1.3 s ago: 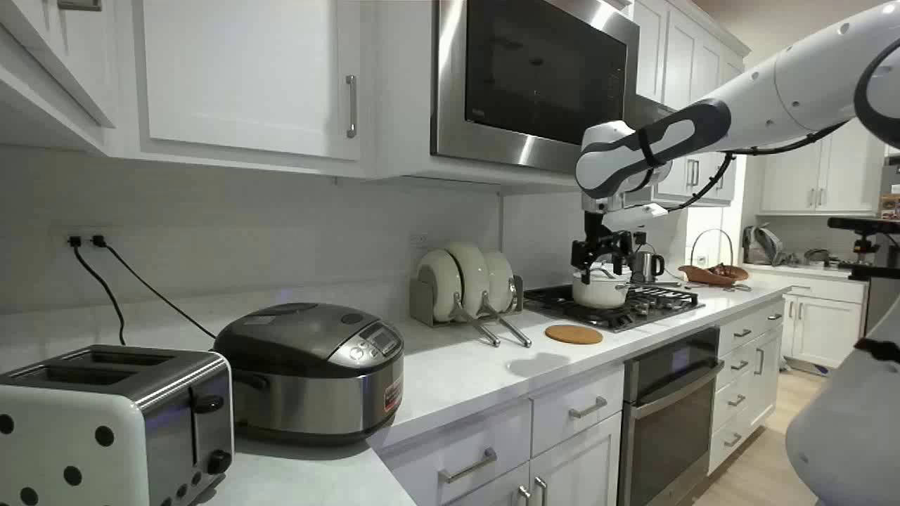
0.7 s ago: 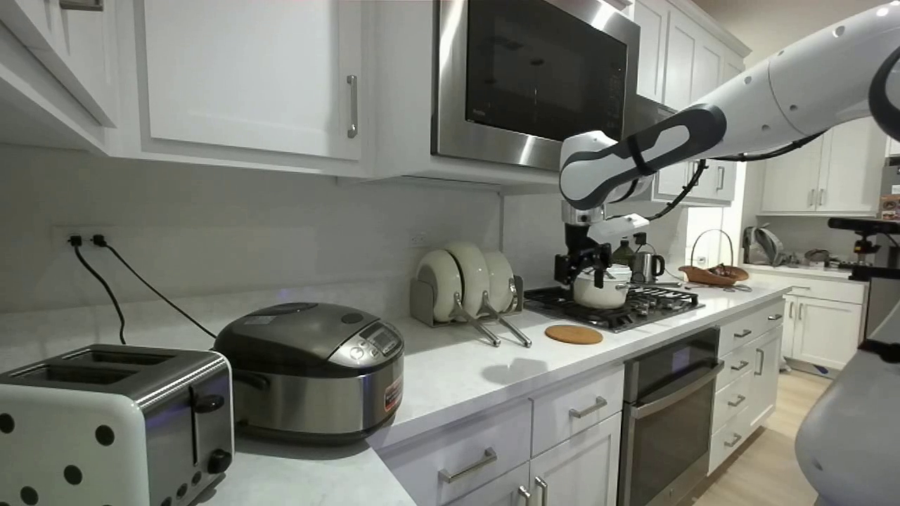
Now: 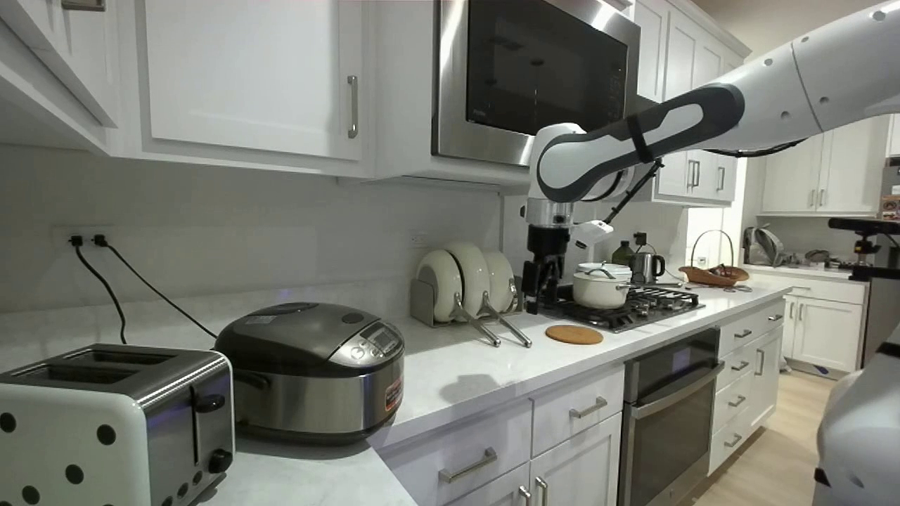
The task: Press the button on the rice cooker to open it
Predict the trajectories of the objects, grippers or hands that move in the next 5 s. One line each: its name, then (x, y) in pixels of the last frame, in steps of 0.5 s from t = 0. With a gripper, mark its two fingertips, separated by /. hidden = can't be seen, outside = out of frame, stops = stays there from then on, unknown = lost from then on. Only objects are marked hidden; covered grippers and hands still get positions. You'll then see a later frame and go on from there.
gripper: (548, 301)/(532, 312) (515, 310)/(503, 320) (482, 323)/(474, 330) (450, 315)/(450, 315) (429, 312)/(429, 312) (406, 318)/(406, 318) (382, 315)/(382, 315) (361, 313)/(361, 313) (355, 309)/(355, 309) (350, 312)/(349, 312) (347, 310)/(347, 311)

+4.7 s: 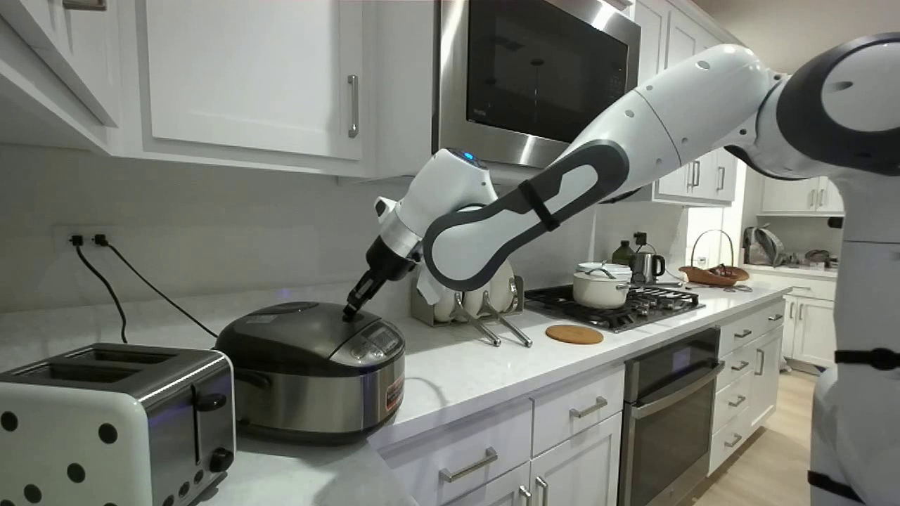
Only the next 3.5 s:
dark rice cooker lid: (297, 333) (297, 333) (297, 333) (294, 320) (286, 296) (282, 289) stops
gripper: (349, 311)/(349, 311) (347, 310)/(347, 311) (348, 312)/(348, 312) (345, 300)/(344, 300) (341, 242)/(340, 242) (362, 204)/(362, 204) (432, 214)/(431, 214) (487, 210)/(476, 220)

